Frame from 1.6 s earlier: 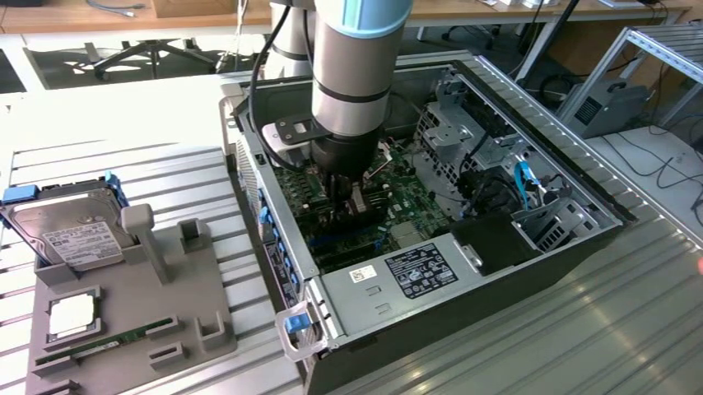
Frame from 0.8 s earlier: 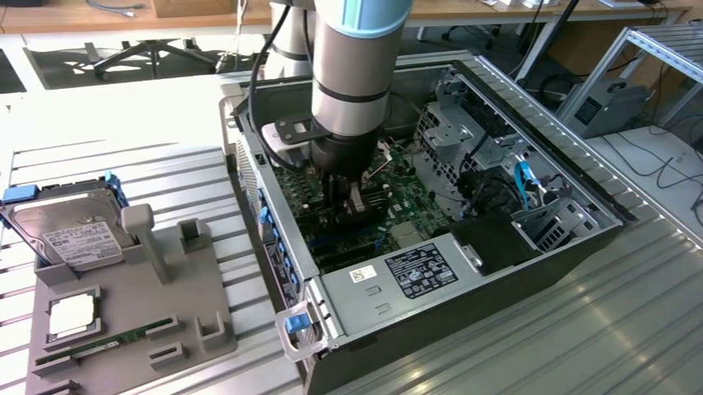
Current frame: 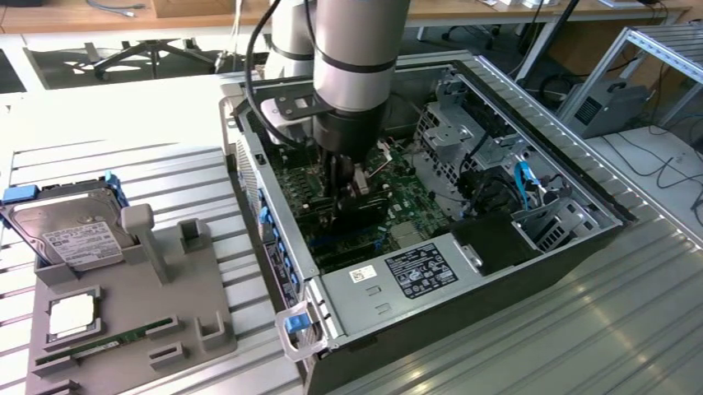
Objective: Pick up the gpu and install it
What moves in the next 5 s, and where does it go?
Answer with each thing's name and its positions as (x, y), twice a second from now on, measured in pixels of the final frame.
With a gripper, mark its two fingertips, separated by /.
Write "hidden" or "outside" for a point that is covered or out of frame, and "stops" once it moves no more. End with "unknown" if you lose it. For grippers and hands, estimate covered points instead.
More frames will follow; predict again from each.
gripper: (332, 192)/(341, 209) (332, 184)/(341, 201) (336, 191)/(338, 193) (342, 191)/(342, 191) (353, 188)/(353, 188) (366, 185)/(367, 185) (377, 182)/(377, 182) (380, 181)/(380, 182) (380, 181)/(380, 182) (380, 181)/(380, 182) (371, 184)/(371, 184)

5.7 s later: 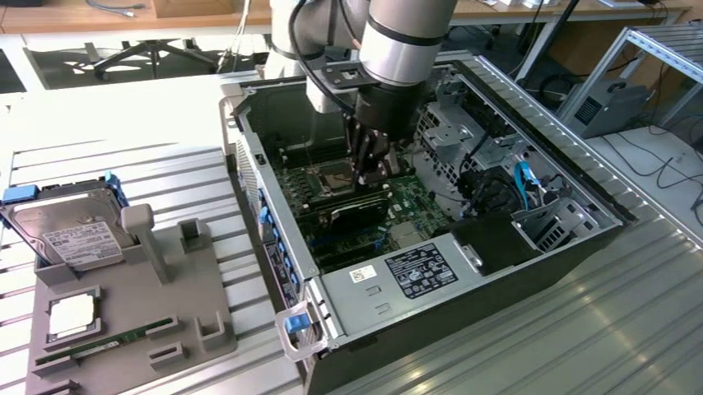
gripper: (357, 188)/(357, 188) (347, 195)/(348, 195) (341, 198)/(341, 198) (339, 201)/(339, 202) (333, 207)/(333, 207) (324, 200)/(324, 201) (311, 204)/(311, 204) (304, 206)/(304, 206) (300, 207)/(300, 207) stops

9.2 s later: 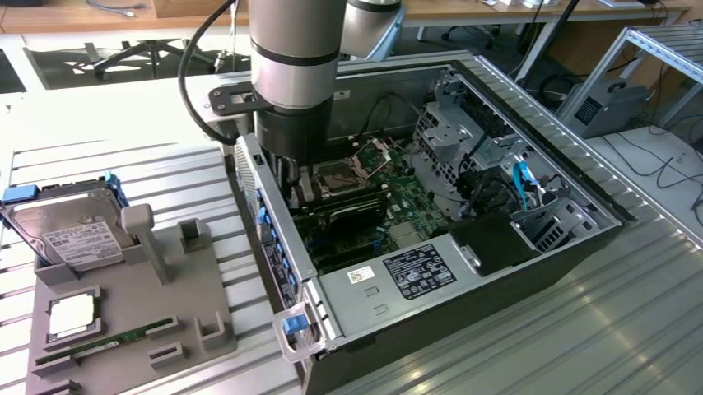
gripper: (288, 210)/(288, 210) (296, 208)/(296, 209) (306, 206)/(306, 207) (314, 205)/(314, 206) (318, 206)/(318, 206) (318, 207)/(318, 207) stops

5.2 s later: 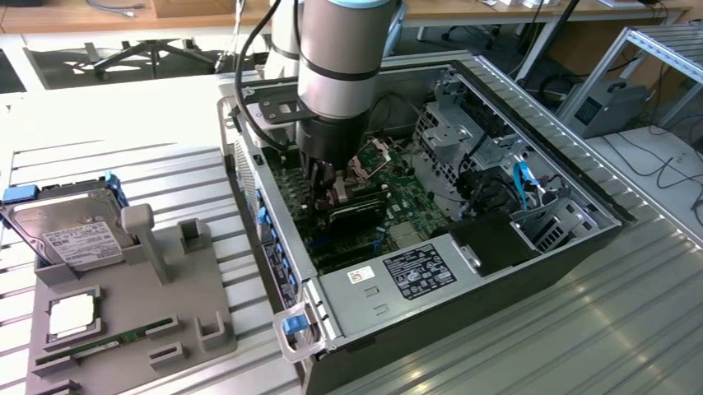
gripper: (317, 212)/(317, 213) (318, 211)/(318, 212) (319, 207)/(319, 208) (324, 205)/(324, 206) (338, 202)/(338, 202) (351, 198)/(351, 199) (363, 195)/(363, 195) (373, 192)/(373, 193) stops

